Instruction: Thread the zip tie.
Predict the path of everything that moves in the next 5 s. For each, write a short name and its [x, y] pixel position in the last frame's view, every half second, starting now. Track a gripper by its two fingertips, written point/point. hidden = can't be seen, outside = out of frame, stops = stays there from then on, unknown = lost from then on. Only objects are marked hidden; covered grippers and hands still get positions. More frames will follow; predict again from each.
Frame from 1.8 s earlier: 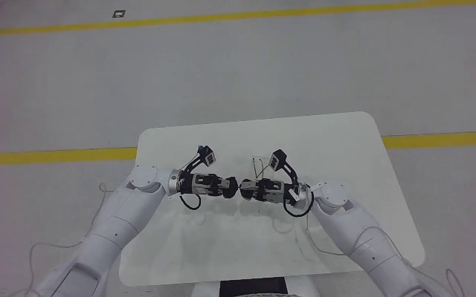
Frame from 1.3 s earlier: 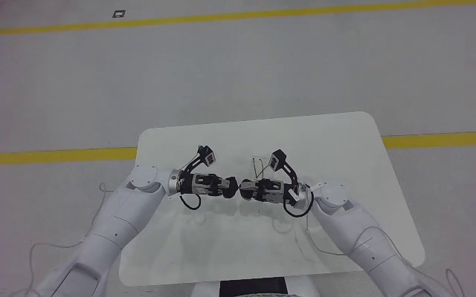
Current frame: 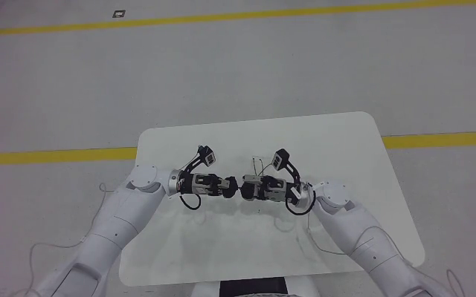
black zip tie: [229, 186] [229, 186] [221, 177] [218, 171] stops
robot's left gripper: [238, 187]/[238, 186] [238, 187]/[238, 186] [230, 173]/[230, 173] [227, 168]/[227, 168] stops
robot's right gripper: [244, 177]/[241, 189] [255, 169]/[248, 195] [255, 169]/[248, 195] [255, 169]/[248, 195] [250, 168]/[265, 182] [248, 164]/[270, 176] [248, 162]/[276, 171] [241, 168]/[275, 166] [237, 173]/[272, 171] stops

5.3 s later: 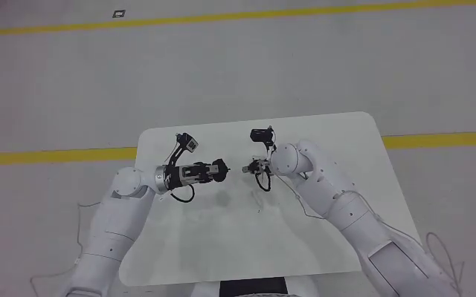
black zip tie: [263, 170] [263, 170] [263, 170] [263, 170] [263, 170] [263, 170] [261, 170] [257, 169] [250, 171] [248, 169] [250, 157]
robot's right gripper: [241, 170]/[269, 169] [252, 170]/[264, 169] [254, 172]/[266, 170] [255, 172]/[264, 172] [260, 172]/[260, 171] [259, 172]/[260, 172] [257, 172]/[262, 172] [259, 171]/[259, 171] [253, 173]/[253, 173] [248, 170]/[248, 170] [244, 164]/[245, 164]

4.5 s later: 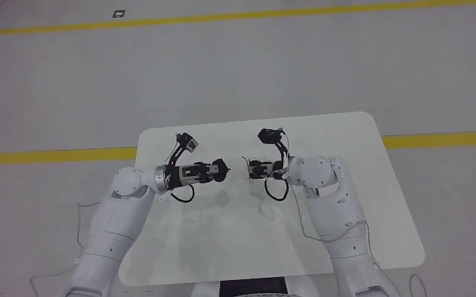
black zip tie: [218, 171] [218, 171] [218, 171] [219, 167] [222, 163] stops
black zip tie: [248, 169] [250, 157] [251, 145] [249, 145] [247, 146] [244, 147] stops
robot's left gripper: [227, 168]/[227, 168] [227, 168]/[227, 168] [227, 168]/[227, 168] [228, 168]/[228, 167] [232, 157]/[232, 157] stops
robot's right gripper: [248, 170]/[248, 170] [244, 164]/[245, 164] [250, 146]/[250, 145] [247, 145]/[247, 145] [246, 147]/[246, 147] [246, 145]/[246, 144] [241, 145]/[242, 145] stops

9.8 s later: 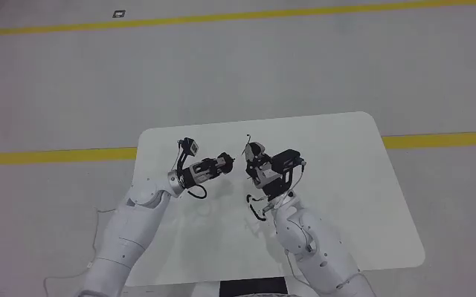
black zip tie: [223, 163] [222, 168] [222, 173] [223, 176] stops
black zip tie: [247, 145] [249, 145] [250, 146] [249, 147] [246, 154] [244, 159] [242, 163] [239, 165] stops
robot's left gripper: [232, 159]/[232, 159] [231, 164]/[231, 164] [230, 169]/[230, 169] [233, 173]/[233, 173] stops
robot's right gripper: [246, 145]/[247, 145] [247, 148]/[247, 148] [251, 145]/[251, 145] [251, 145]/[251, 145] [245, 154]/[245, 154] [244, 157]/[245, 157] [241, 161]/[241, 160] [239, 164]/[239, 163] stops

